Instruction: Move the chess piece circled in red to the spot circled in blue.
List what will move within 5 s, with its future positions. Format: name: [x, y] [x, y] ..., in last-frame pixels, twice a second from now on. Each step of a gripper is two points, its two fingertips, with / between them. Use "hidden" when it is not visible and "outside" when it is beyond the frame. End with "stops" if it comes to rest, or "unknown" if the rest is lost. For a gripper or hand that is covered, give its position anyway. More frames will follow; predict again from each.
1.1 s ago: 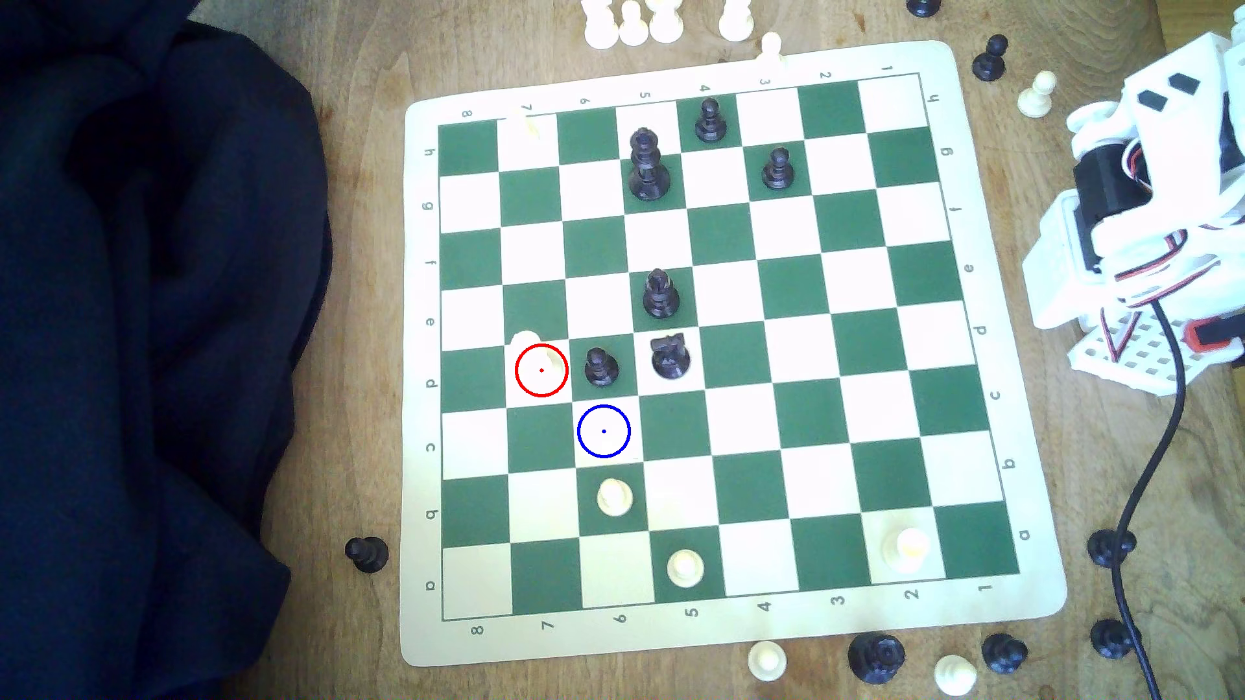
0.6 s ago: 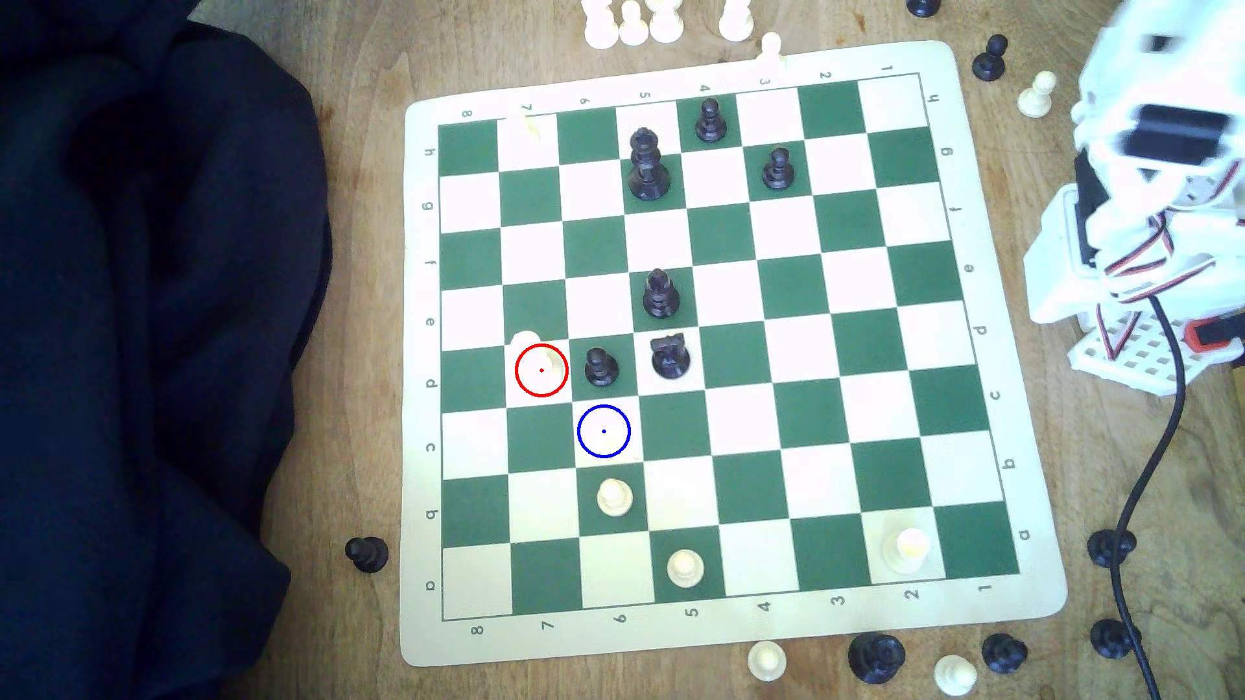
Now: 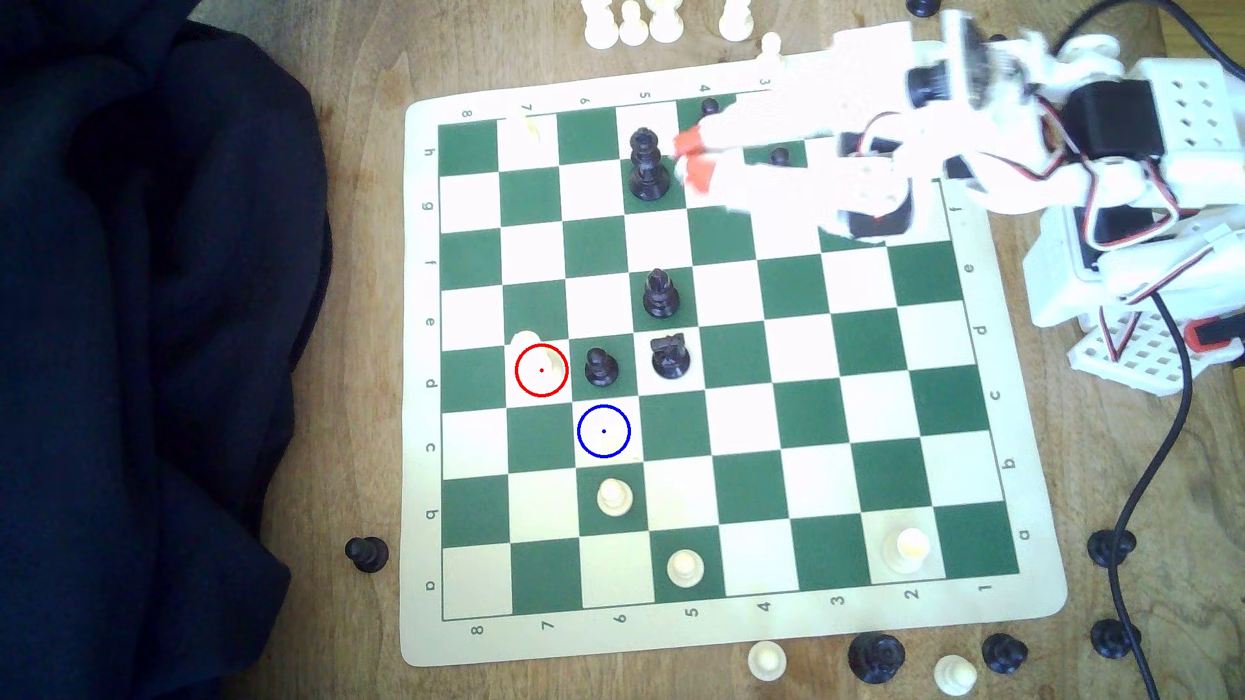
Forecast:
gripper: [670, 152]/[670, 154] [583, 246]/[594, 298] [518, 256]/[524, 307] [503, 279]/[502, 331] [520, 300]/[522, 351] [519, 323]/[522, 371] [512, 335]/[514, 374] [509, 342]/[512, 380] [520, 349]/[523, 378] [523, 343]/[524, 356] [580, 414]/[583, 428]

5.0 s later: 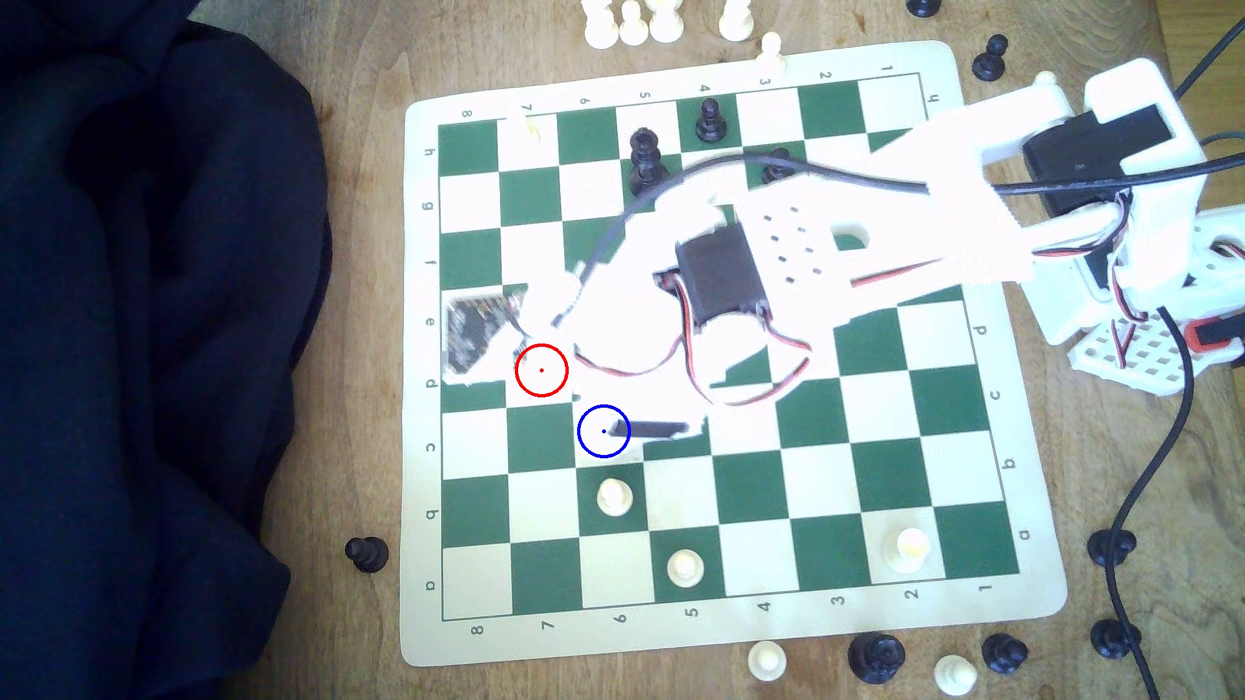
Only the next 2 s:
gripper: [580, 414]/[583, 428] [577, 415]/[580, 428] [580, 404]/[583, 416] [587, 410]/[591, 426] [614, 376]/[626, 427]

